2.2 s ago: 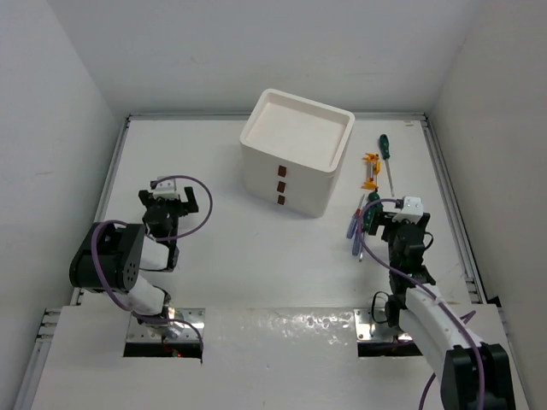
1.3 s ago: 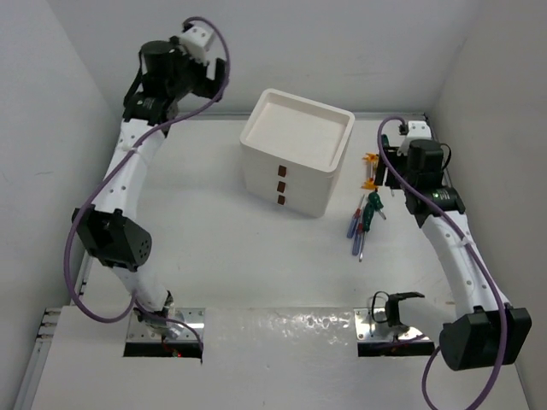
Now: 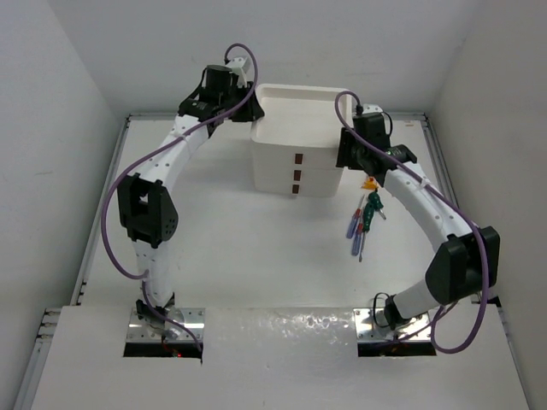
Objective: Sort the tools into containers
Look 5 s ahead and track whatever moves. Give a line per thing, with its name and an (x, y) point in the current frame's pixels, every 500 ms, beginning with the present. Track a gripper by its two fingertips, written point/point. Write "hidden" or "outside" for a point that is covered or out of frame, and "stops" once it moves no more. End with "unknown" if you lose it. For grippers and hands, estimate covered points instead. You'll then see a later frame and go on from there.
robot's right gripper: (342, 158)/(359, 159) (320, 168)/(342, 167) (294, 159)/(311, 157) (294, 159)/(306, 159) (300, 157)/(306, 158) (303, 154)/(304, 154) (305, 158)/(306, 158) (303, 175)/(304, 175) (296, 132)/(312, 128) (295, 156)/(307, 150) (294, 165)/(304, 157)

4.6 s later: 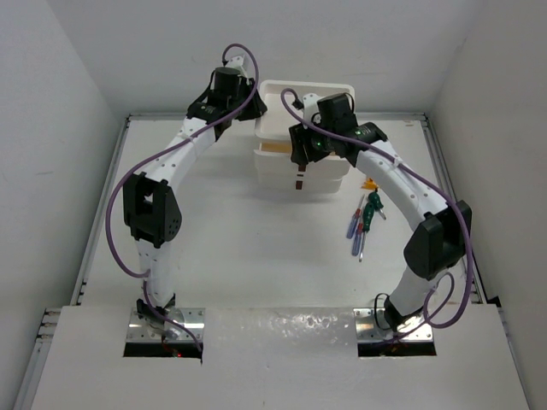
white top drawer: (303, 138) (303, 142) (300, 162) (299, 168) stops
medium green screwdriver: (365, 231) (365, 231) (365, 231) (365, 231) (365, 231) (365, 231) (367, 232) (371, 234) (387, 162) (315, 141) (296, 159)
robot's right gripper: (294, 158)/(307, 151) (296, 168)/(302, 160) (303, 185)/(306, 179) (305, 165)/(319, 146) (399, 148)/(408, 152) (369, 201)/(384, 206) (370, 212)/(376, 214) (373, 216)/(379, 217) (383, 164)/(391, 163) (294, 118)/(299, 109) (277, 157)/(278, 148)

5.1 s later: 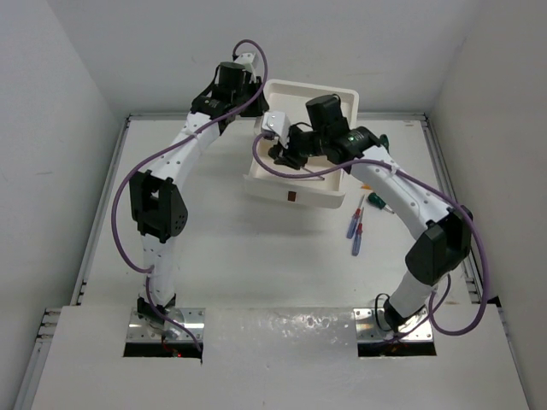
medium green screwdriver: (296, 165) (296, 172) (297, 180) (296, 181) (293, 180) stops
long green screwdriver: (387, 163) (387, 163) (387, 163) (386, 162) (386, 160) (391, 148) (357, 120) (305, 150) (289, 160) (286, 167) (286, 167)
robot's right gripper: (276, 160)/(278, 149) (290, 123)/(293, 119) (381, 115)/(385, 116) (381, 146)/(398, 150) (388, 150)/(390, 150) (396, 125)/(401, 124) (330, 86)/(336, 83) (275, 141)/(278, 136) (270, 152)/(273, 147) (274, 161)/(284, 142) (263, 165)/(271, 148)

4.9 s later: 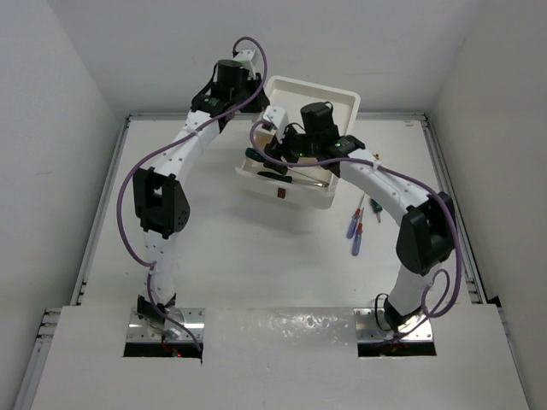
stubby green screwdriver: (377, 206) (377, 206) (377, 206) (377, 206) (377, 206) (377, 206) (377, 206) (388, 205) hidden hidden (297, 179)
robot's right gripper: (264, 163)/(272, 147) (266, 158)/(269, 153) (273, 159)/(277, 155) (276, 160)/(287, 150) (274, 163)/(287, 151) (382, 133)/(400, 135) (372, 200)/(387, 203) (384, 207)/(389, 207) (334, 136)/(340, 133) (286, 174)/(294, 161) (283, 152)/(284, 151)

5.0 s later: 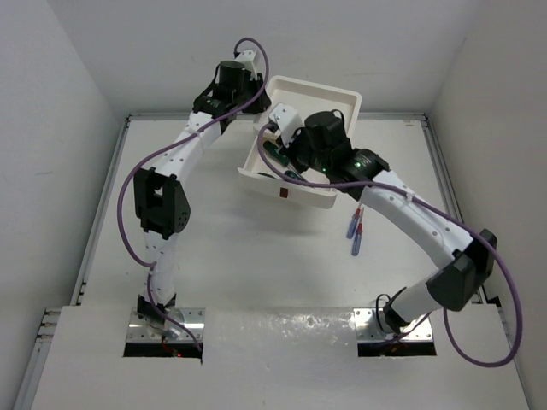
white drawer cabinet: (304, 137) (304, 137) (306, 134) (306, 126) (305, 118) (308, 121) stops
white top drawer: (293, 166) (293, 166) (295, 159) (300, 147) (305, 138) (308, 139) (306, 146) (306, 146) (306, 139) (309, 124) (309, 115)
medium green screwdriver: (291, 182) (291, 182) (293, 175) (298, 162) hidden (313, 155) (306, 162) (306, 162) (308, 159) hidden hidden
long green screwdriver: (289, 167) (289, 167) (291, 161) (298, 149) (303, 142) (303, 143) (302, 149) (302, 149) (303, 145) hidden hidden
stubby green screwdriver: (297, 179) hidden hidden hidden hidden (318, 151) (314, 160) hidden hidden hidden hidden
robot's right gripper: (285, 151)/(285, 151) (265, 198)/(266, 197) (279, 189)/(279, 189) (285, 175)/(286, 175) (300, 165)/(301, 165) (336, 138)/(336, 138) (345, 132)/(346, 132) (293, 184)/(294, 184) (301, 175)/(302, 174) (302, 156)/(303, 156) (305, 149)/(309, 149)

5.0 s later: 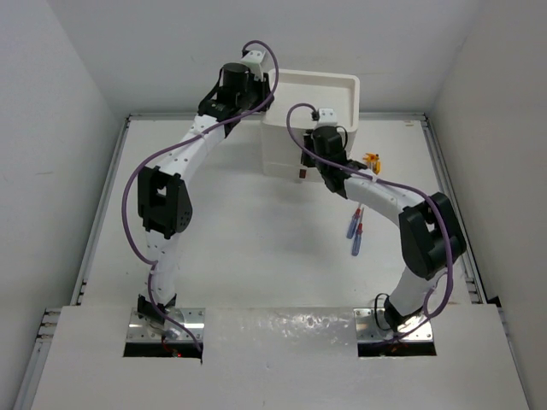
white middle drawer: (307, 133) (308, 134) (308, 134) (308, 135) (305, 149) (304, 151) (304, 151) (302, 158) (299, 174) stops
robot's right gripper: (305, 149)/(309, 149) (300, 158)/(316, 160) (305, 161)/(312, 162) (307, 163)/(308, 163) (306, 179)/(307, 179) (300, 204)/(307, 202) (295, 159)/(314, 148) (289, 173)/(294, 168) (286, 196)/(288, 191) (305, 152)/(315, 144) (378, 145)/(399, 152)

